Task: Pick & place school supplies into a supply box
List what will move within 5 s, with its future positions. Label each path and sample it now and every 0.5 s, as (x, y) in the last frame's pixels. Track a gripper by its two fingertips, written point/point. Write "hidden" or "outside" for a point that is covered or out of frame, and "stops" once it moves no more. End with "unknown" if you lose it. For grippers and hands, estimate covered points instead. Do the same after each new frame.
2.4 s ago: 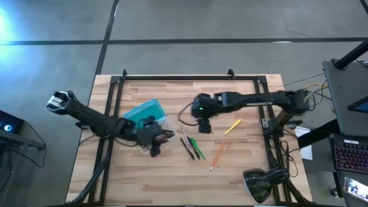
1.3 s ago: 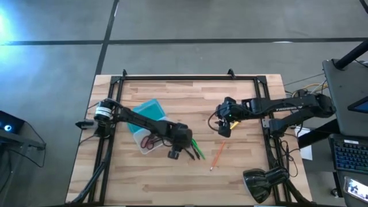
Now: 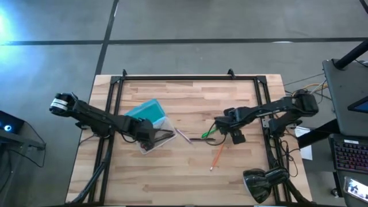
yellow pen: hidden (236, 128) hidden hidden (157, 141) (160, 144) stops
robot's left gripper: (146, 136)/(148, 138) (148, 129)/(150, 131) (140, 142)/(141, 145) (135, 149)/(136, 151) (130, 143)/(132, 145) (133, 139)/(135, 140) (137, 136)/(139, 137) (139, 139)/(141, 139) stops
robot's right gripper: (232, 132)/(230, 126) (231, 131)/(231, 130) (199, 118)/(199, 118) (159, 129)/(159, 128) (161, 138)/(160, 132) (173, 132)/(172, 124) (198, 132)/(197, 124) (216, 144)/(213, 137) (221, 148)/(217, 142) (224, 156)/(219, 151) (223, 153)/(219, 149)

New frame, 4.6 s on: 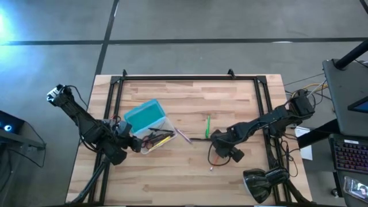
orange pencil: (218, 156) (218, 156) (218, 156) (210, 155) (208, 155) (210, 153) (211, 150) (211, 150) (211, 152) (215, 151) (215, 149)
robot's left gripper: (140, 140)/(142, 141) (142, 143)/(144, 143) (158, 155)/(160, 156) (167, 164)/(169, 166) (177, 163)/(179, 165) (177, 162)/(179, 164) (177, 162)/(179, 164) (182, 153)/(184, 155) (194, 152)/(195, 155) (201, 157)/(203, 161) (200, 156)/(202, 160)
robot's right gripper: (224, 154)/(219, 150) (222, 152)/(219, 148) (222, 153)/(219, 150) (210, 155)/(210, 153) (214, 159)/(213, 157) (212, 156)/(209, 151) (211, 156)/(209, 152) (207, 157)/(206, 154) (219, 152)/(218, 146) (230, 149)/(229, 141) (231, 149)/(230, 141)

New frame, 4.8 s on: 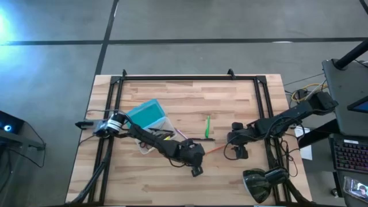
orange pencil: (216, 149) (214, 148) (213, 148) (212, 148) (212, 148) (212, 148) (212, 147) (212, 146) (207, 144) (187, 137) (161, 131)
robot's left gripper: (201, 156)/(203, 161) (199, 155)/(201, 160) (200, 154)/(202, 158) (196, 149)/(198, 154) (197, 150)/(198, 154) (197, 149)/(198, 154) (198, 149)/(199, 153) (200, 149)/(201, 151) (197, 149)/(197, 149) (180, 141)/(180, 141) (149, 143)/(149, 143)
robot's right gripper: (231, 149)/(230, 141) (230, 148)/(229, 140) (225, 143)/(226, 142) (227, 146)/(228, 145) (226, 145)/(227, 144) (224, 144)/(225, 143) (224, 144)/(225, 144) (224, 144)/(225, 144) (222, 142)/(223, 142) (225, 130)/(226, 130) (225, 131)/(226, 131)

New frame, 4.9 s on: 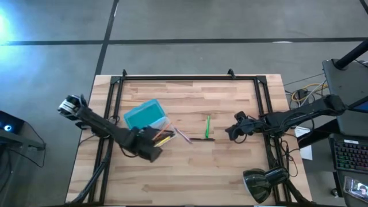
orange pencil: (162, 131) (157, 132) (155, 133) stops
green pen: (208, 127) (208, 127) (208, 127) (208, 127) (207, 127) (205, 128) (181, 119) hidden (162, 134) stops
black pen: (202, 139) (202, 139) (202, 139) (202, 139) (202, 139) (208, 139) (212, 140) stops
robot's left gripper: (153, 142)/(153, 142) (146, 143)/(147, 144) (143, 139)/(145, 141) (134, 122)/(136, 124) (128, 113)/(130, 115) (125, 112)/(127, 114) (125, 111)/(127, 113) (126, 111)/(128, 112) (123, 106)/(125, 107) stops
robot's right gripper: (225, 131)/(226, 130) (225, 133)/(226, 132) (214, 135)/(216, 134) (207, 131)/(214, 128) (203, 128)/(211, 127) (205, 128)/(207, 127) (182, 116)/(182, 115) (160, 118)/(160, 118) (159, 131)/(159, 129) (169, 126)/(171, 120) (169, 118)/(171, 113)

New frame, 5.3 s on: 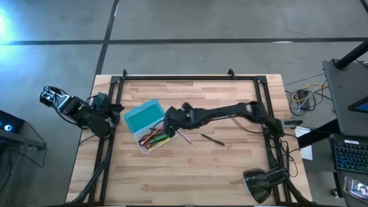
black pen: (213, 140) (213, 140) (213, 140) (213, 140) (213, 140) (209, 135) (202, 127) hidden hidden hidden (158, 135)
robot's right gripper: (170, 119)/(173, 115) (206, 126)/(208, 122) (216, 140)/(217, 132) (212, 144)/(213, 135) (211, 143)/(213, 136) (214, 140)/(214, 139) (189, 123)/(189, 122) (161, 127)/(160, 126) (162, 132)/(161, 129) (171, 120)/(172, 112) (180, 128)/(183, 121)

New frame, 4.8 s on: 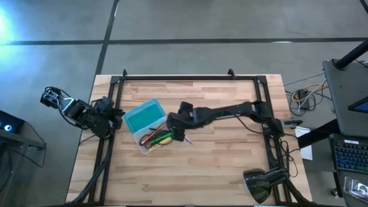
pink pen: (183, 136) (183, 136) (183, 136) hidden hidden hidden hidden hidden hidden (157, 131) (156, 132)
robot's right gripper: (175, 124)/(177, 117) (187, 136)/(190, 129) (184, 138)/(187, 133) (185, 139)/(188, 134) (194, 131)/(195, 131) (177, 118)/(177, 118) (163, 117)/(163, 117) (162, 113)/(163, 111) (161, 115)/(162, 114) (162, 121)/(162, 120) (158, 111)/(158, 110)

